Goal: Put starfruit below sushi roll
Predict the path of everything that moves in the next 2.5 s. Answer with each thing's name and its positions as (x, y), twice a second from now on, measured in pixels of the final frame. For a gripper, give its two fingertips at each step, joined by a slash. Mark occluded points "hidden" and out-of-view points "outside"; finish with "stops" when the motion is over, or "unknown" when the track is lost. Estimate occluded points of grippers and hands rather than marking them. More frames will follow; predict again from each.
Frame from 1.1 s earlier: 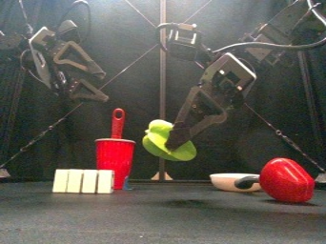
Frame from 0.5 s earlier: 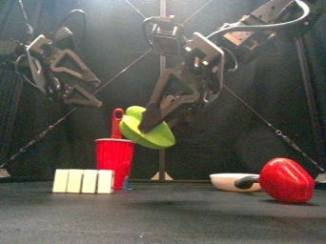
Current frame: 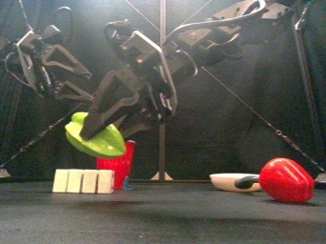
green starfruit: (95, 135) (67, 151) (62, 164) (63, 175) (62, 180) (61, 181)
right gripper: (84, 138)/(104, 140) (51, 154)/(79, 155) (46, 167)/(76, 167) (47, 178)/(79, 176) (44, 175)/(82, 179) (46, 149)/(80, 161)

